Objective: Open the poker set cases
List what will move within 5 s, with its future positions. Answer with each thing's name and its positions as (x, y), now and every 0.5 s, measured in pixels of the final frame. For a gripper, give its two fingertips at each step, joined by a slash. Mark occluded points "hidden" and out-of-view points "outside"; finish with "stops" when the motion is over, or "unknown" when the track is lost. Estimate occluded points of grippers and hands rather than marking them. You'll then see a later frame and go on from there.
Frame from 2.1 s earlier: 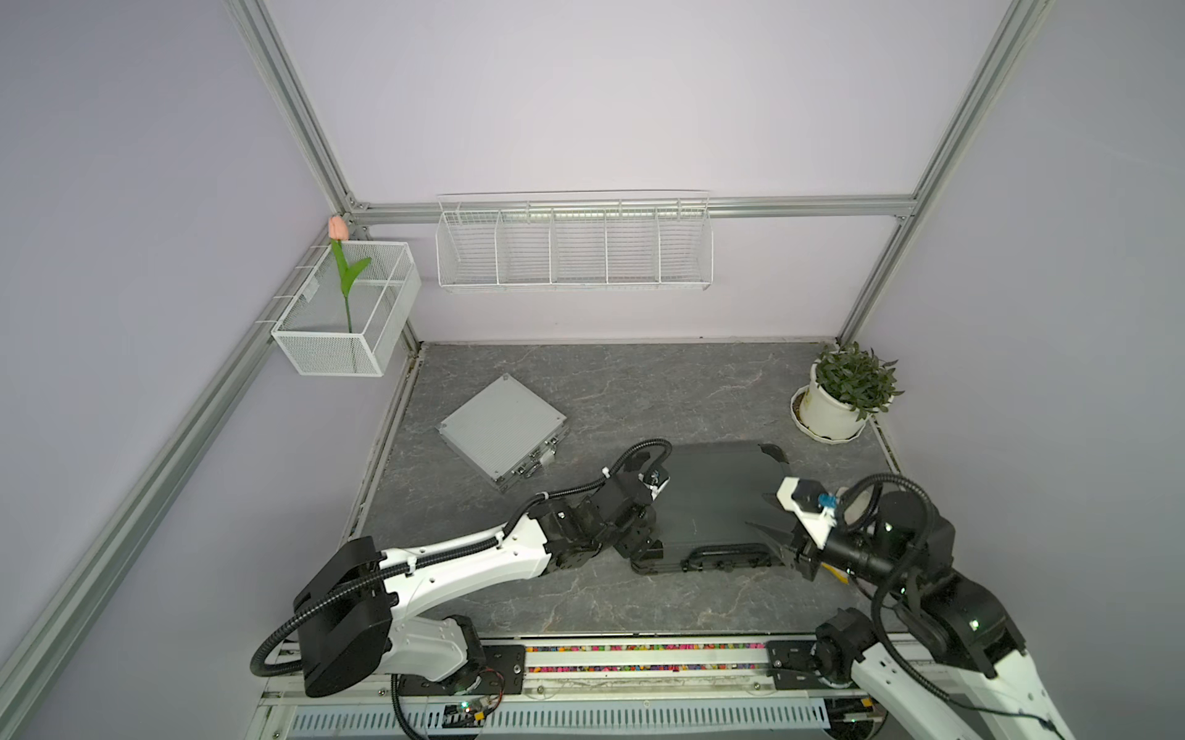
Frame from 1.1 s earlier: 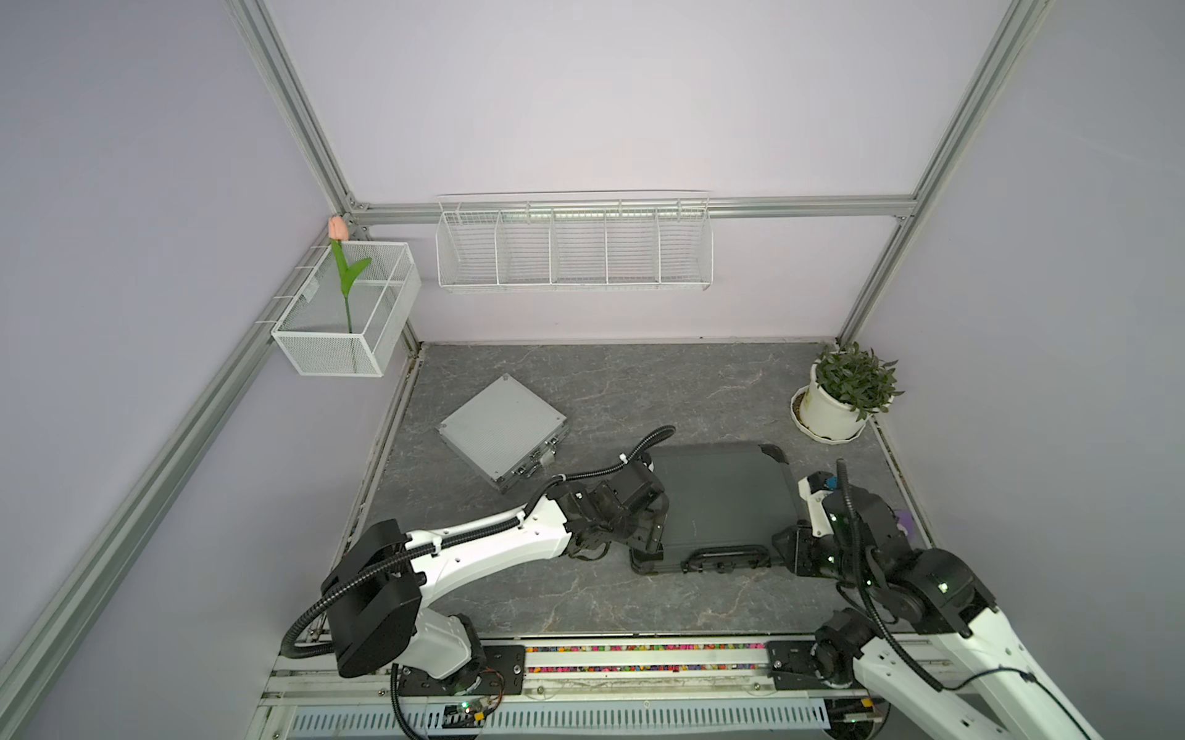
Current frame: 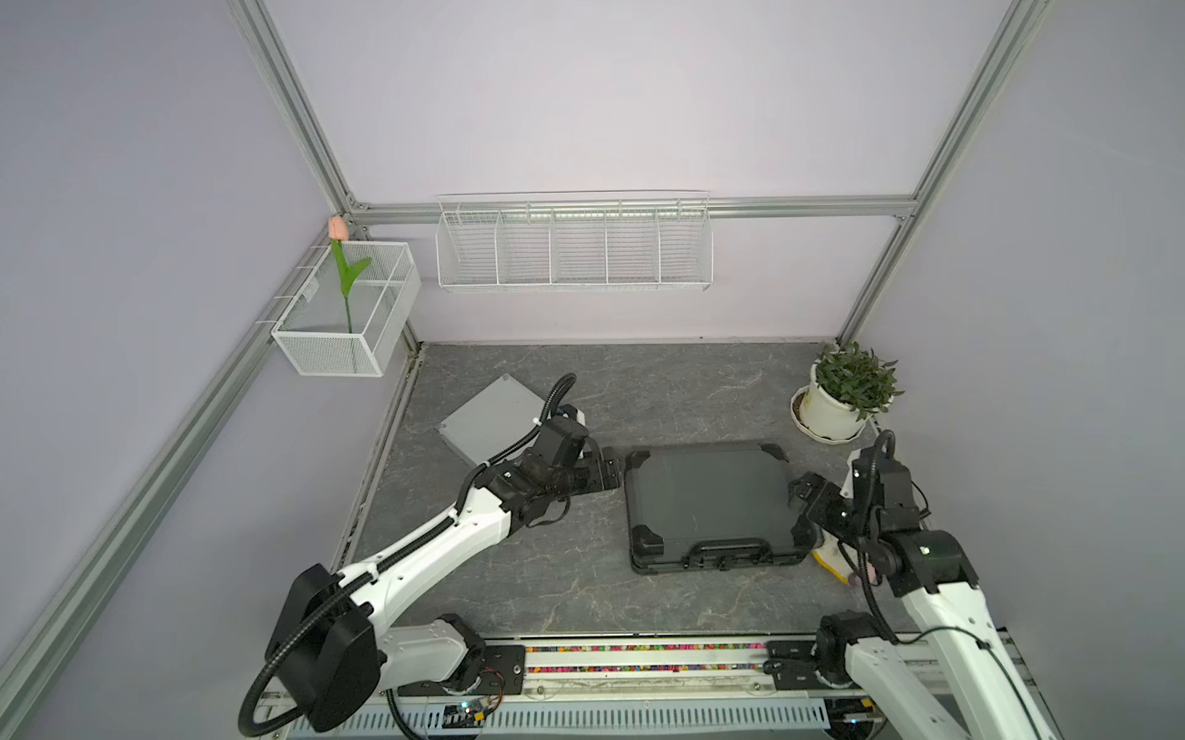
robot's left gripper: (582, 470)/(622, 463) (611, 482)/(646, 472) (623, 483)/(655, 471) (627, 485)/(659, 471) (629, 487)/(660, 470) (591, 449)/(629, 440) (602, 494)/(637, 484) (625, 505)/(657, 493) stops
robot's right gripper: (792, 485)/(833, 511) (776, 487)/(813, 512) (773, 494)/(809, 518) (777, 502)/(813, 527) (784, 503)/(818, 529) (797, 510)/(833, 538) (784, 520)/(815, 550) (784, 518)/(812, 549) (782, 504)/(805, 532) (785, 491)/(804, 517) (787, 485)/(805, 510)

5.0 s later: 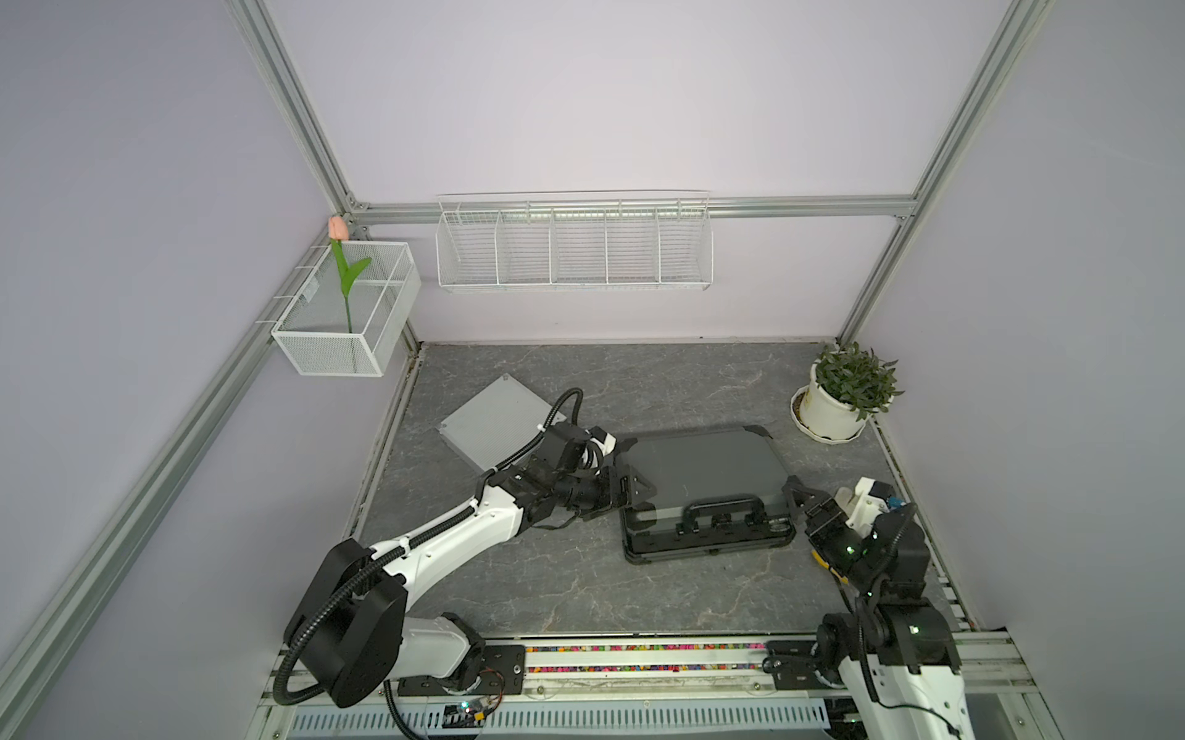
black poker case: (705, 492) (705, 491) (707, 488) (711, 485) (718, 479) (722, 475) (723, 465) (728, 453) (727, 443) (722, 429) (720, 425)
robot's left gripper: (622, 504)/(655, 492) (622, 508)/(655, 497) (627, 501)/(658, 487) (635, 489)/(665, 472) (641, 484)/(672, 468) (642, 473)/(672, 454) (649, 448)/(673, 424) (673, 401)/(687, 373) (673, 389)/(683, 358) (675, 379)/(685, 350) (665, 387)/(681, 360)
robot's right gripper: (787, 485)/(805, 510) (787, 481)/(805, 506) (789, 476)/(806, 500) (792, 476)/(810, 500) (803, 456)/(823, 479) (824, 441)/(851, 464) (824, 444)/(854, 467) (821, 438)/(850, 462) (817, 438)/(845, 462) (813, 438)/(840, 462) (770, 447)/(799, 471)

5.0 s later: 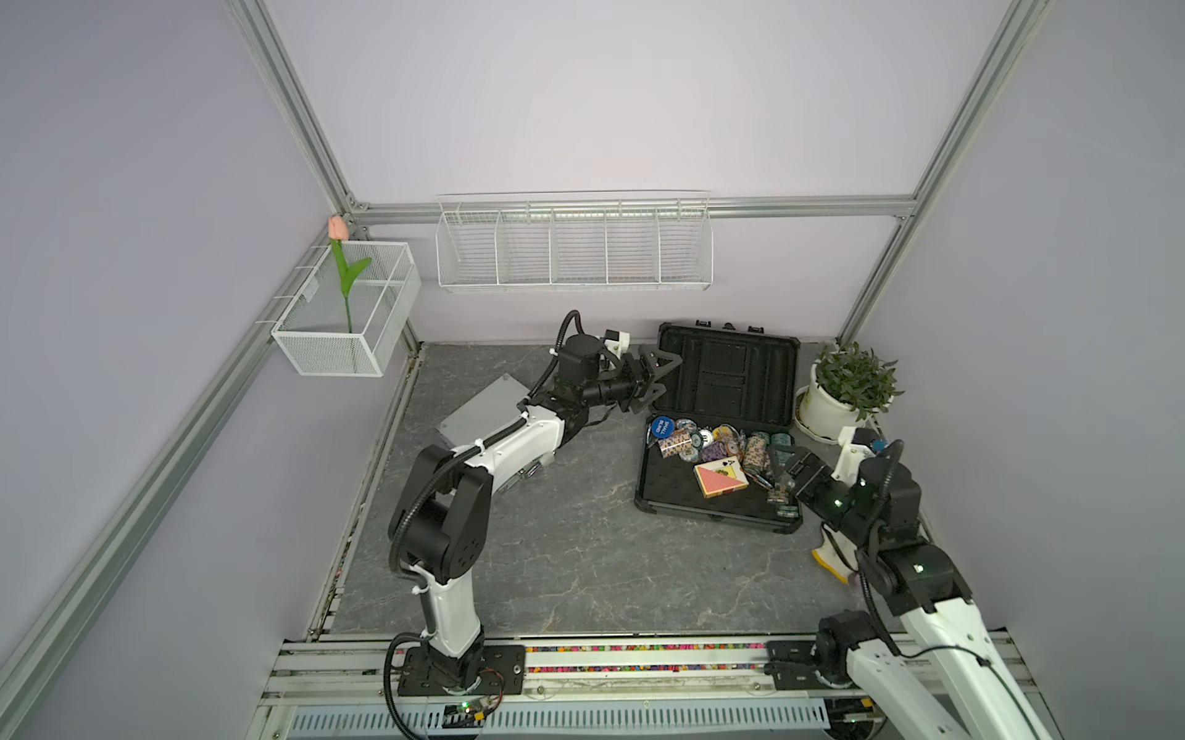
silver aluminium poker case: (504, 431) (504, 431) (504, 431) (503, 431) (500, 431) (506, 433) (513, 443) (527, 462) (541, 481) stops
robot's left gripper: (665, 387)/(681, 360) (499, 386)/(533, 363) (452, 435)/(480, 400) (451, 458)/(477, 421) (474, 476)/(493, 440) (480, 475)/(499, 441) (480, 481)/(502, 449) (480, 498)/(505, 466) (489, 509)/(516, 477) stops
robot's right gripper: (770, 447)/(799, 471) (653, 438)/(692, 436) (561, 420)/(593, 410) (544, 416)/(570, 415) (528, 424)/(554, 420) (537, 440)/(565, 432) (542, 464)/(571, 451) (552, 507)/(579, 488) (564, 541)/(592, 514) (563, 543)/(590, 518) (568, 533)/(593, 515)

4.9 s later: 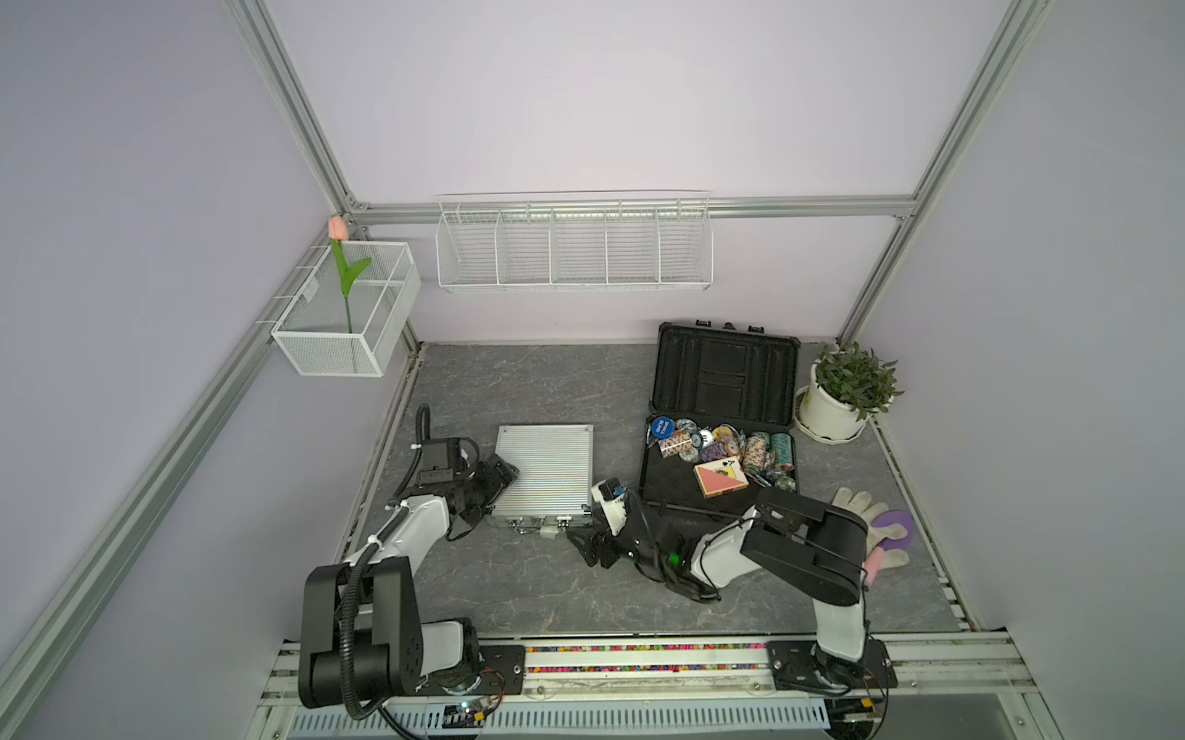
robot's left gripper: (492, 502)/(518, 472) (487, 482)/(517, 453) (490, 495)/(516, 464) (496, 497)/(521, 465) (498, 497)/(521, 466) (498, 497)/(521, 465) (499, 497)/(522, 465) (499, 497)/(522, 465) (479, 447)/(520, 436) (515, 479)/(544, 518) (538, 513)/(544, 557)
robot's right gripper: (568, 534)/(592, 515) (572, 528)/(601, 504) (568, 568)/(591, 537) (562, 551)/(586, 522) (563, 538)/(582, 517) stops

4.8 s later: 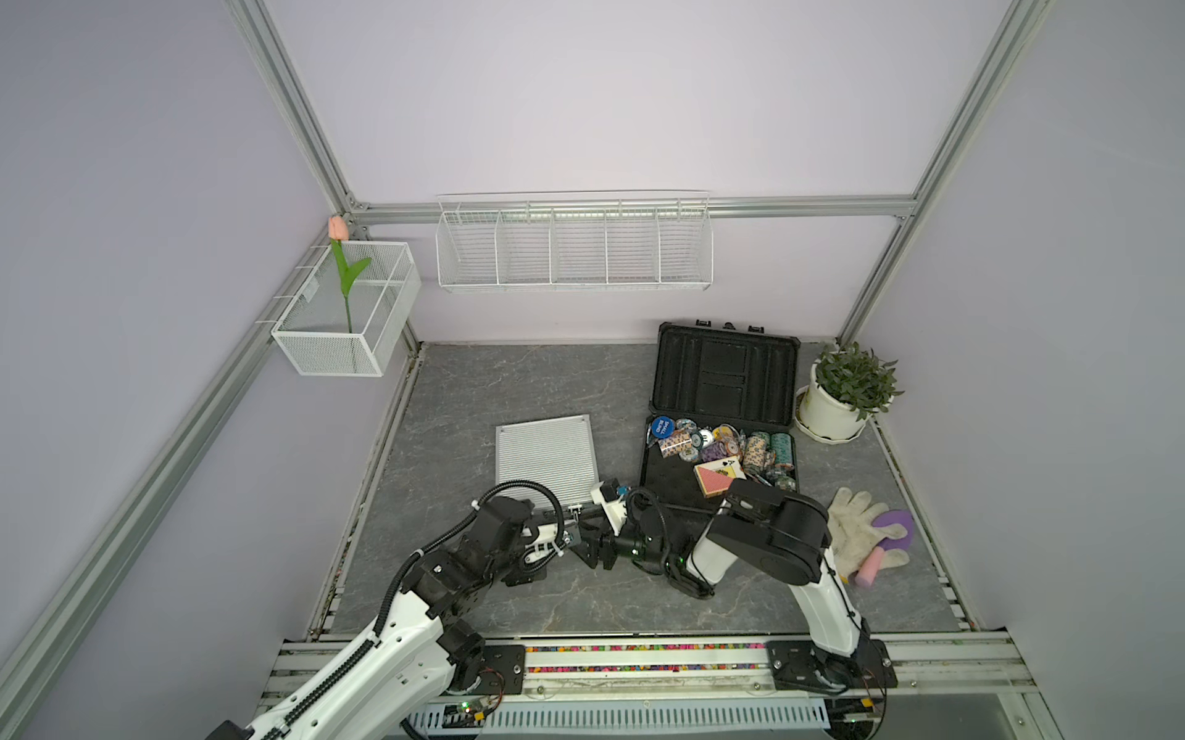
robot's left gripper: (531, 506)/(542, 552) (547, 513)/(551, 552) (548, 513)/(552, 549) (548, 517)/(550, 535) (549, 509)/(553, 541) (550, 512)/(554, 541) (551, 510)/(554, 540) (551, 509)/(555, 540) (552, 512)/(555, 539) (543, 493)/(553, 519) (468, 442)/(513, 452)

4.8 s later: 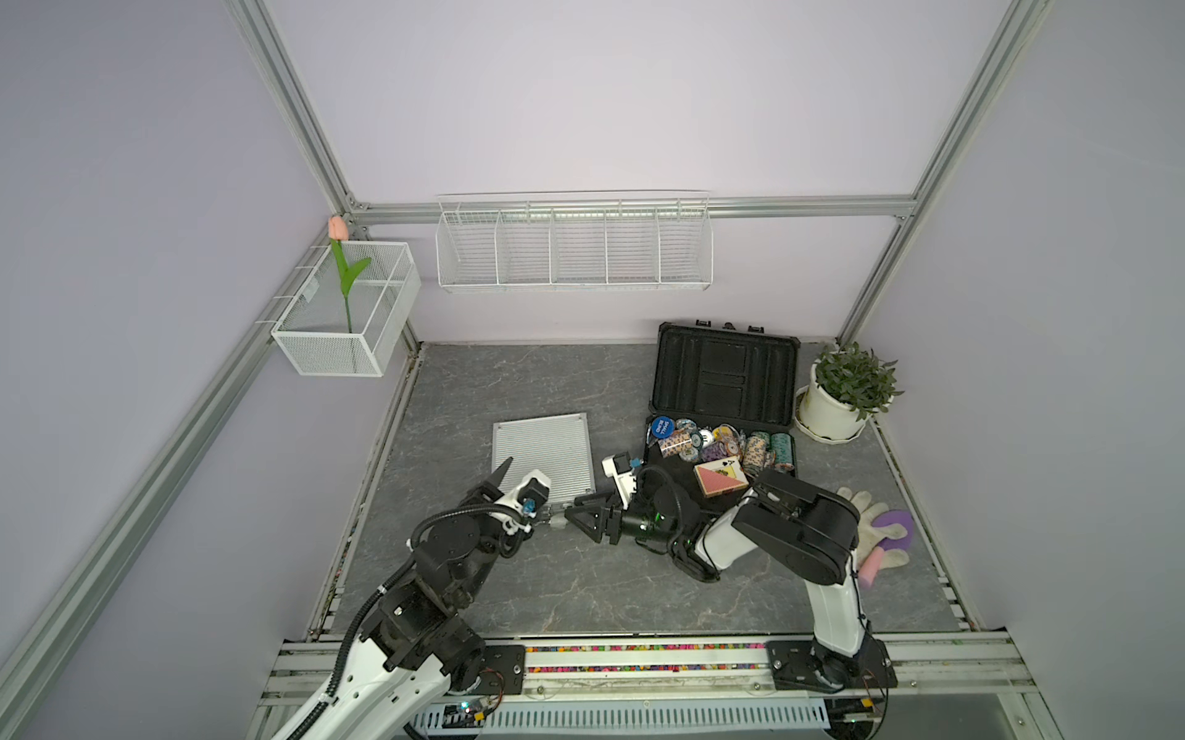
robot's left gripper: (510, 459)/(537, 480) (429, 433)/(472, 421) (469, 475)/(501, 453) (491, 479)/(516, 456) (494, 484)/(518, 460) (494, 485)/(519, 462) (491, 486)/(516, 463) (509, 437)/(547, 445) (537, 490)/(549, 530) (544, 502)/(547, 538) (547, 501)/(551, 534)

